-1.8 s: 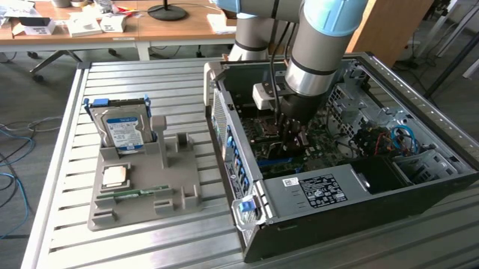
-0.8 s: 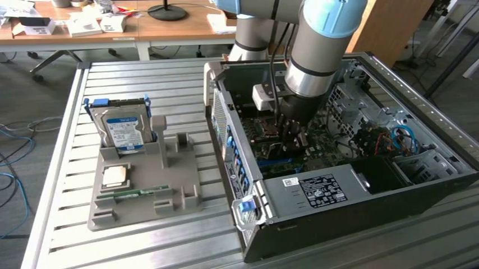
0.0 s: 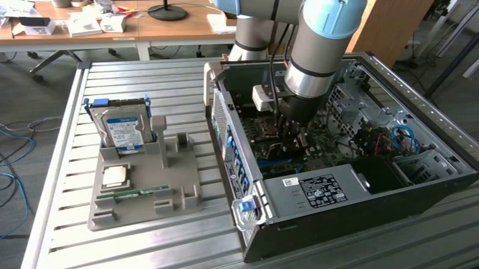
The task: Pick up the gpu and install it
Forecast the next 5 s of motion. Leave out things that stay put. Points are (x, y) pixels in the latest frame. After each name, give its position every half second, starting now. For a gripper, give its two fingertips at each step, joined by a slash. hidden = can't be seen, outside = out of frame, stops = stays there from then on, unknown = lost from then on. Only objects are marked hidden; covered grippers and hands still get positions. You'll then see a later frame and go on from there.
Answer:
gripper: (278, 146)/(280, 151) (278, 146)/(280, 151) (278, 146)/(280, 151) (277, 144)/(281, 153) (277, 144)/(281, 153) (277, 144)/(281, 153) (278, 143)/(281, 151) (279, 140)/(282, 148) (280, 136)/(284, 144) (282, 131)/(286, 139) (283, 126)/(288, 134)

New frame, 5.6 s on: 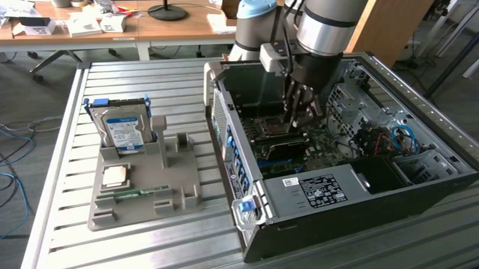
gripper: (285, 121)/(289, 130) (286, 117)/(291, 126) (287, 114)/(292, 123) (289, 111)/(293, 120) (289, 108)/(294, 117) (290, 106)/(295, 114) stops

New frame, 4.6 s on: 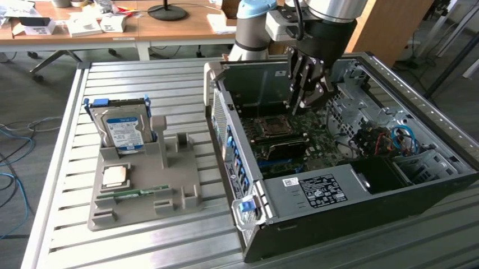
gripper: (291, 103)/(296, 112) (292, 106)/(295, 110) (294, 107)/(294, 108) (294, 107)/(294, 108) (293, 109)/(293, 109) (292, 112)/(292, 113) (291, 116)/(291, 116) (289, 119)/(289, 119) (288, 122)/(288, 122) (287, 124)/(287, 125) (286, 127)/(286, 127)

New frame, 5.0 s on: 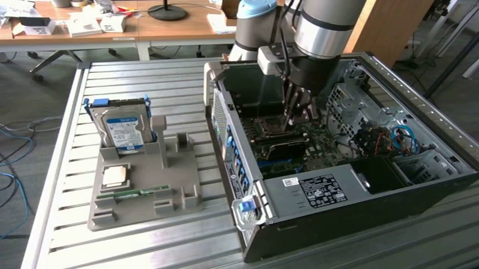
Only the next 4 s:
gripper: (286, 127)/(286, 127) (284, 129)/(284, 129) (283, 131)/(283, 131) (282, 133)/(282, 134) (281, 136)/(281, 136) stops

